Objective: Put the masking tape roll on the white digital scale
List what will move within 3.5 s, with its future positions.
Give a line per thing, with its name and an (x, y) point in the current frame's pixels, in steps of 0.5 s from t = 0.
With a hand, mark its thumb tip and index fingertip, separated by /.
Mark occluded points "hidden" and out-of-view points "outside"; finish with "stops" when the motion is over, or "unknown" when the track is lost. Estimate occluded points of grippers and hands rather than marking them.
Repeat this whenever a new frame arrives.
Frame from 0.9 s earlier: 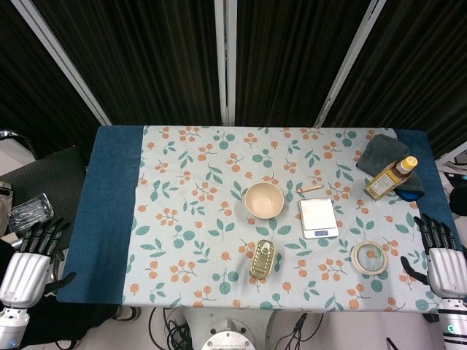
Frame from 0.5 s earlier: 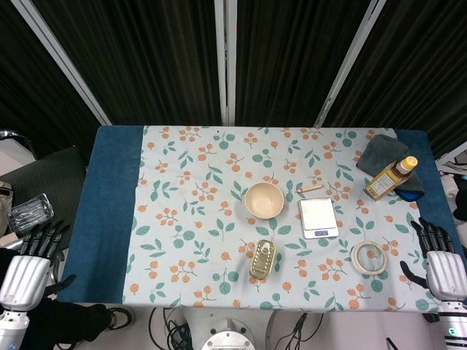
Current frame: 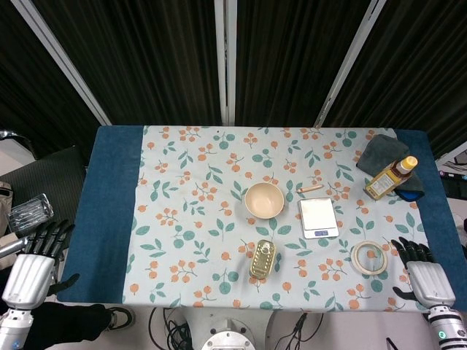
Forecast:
masking tape roll: (369, 258) (369, 258) (369, 258) (371, 259) (356, 234) (323, 214) stops
left robot hand: (79, 275)/(74, 225) (74, 278)/(69, 227) (73, 276)/(66, 227) (73, 277)/(67, 227) (70, 276)/(63, 226) (63, 277)/(54, 227) stops
right robot hand: (393, 288)/(392, 241) (374, 281)/(368, 235) (363, 276)/(355, 233) (363, 275)/(358, 230) (351, 250)/(341, 206) (320, 230)/(305, 188) (318, 231)/(305, 189) (331, 233)/(321, 188)

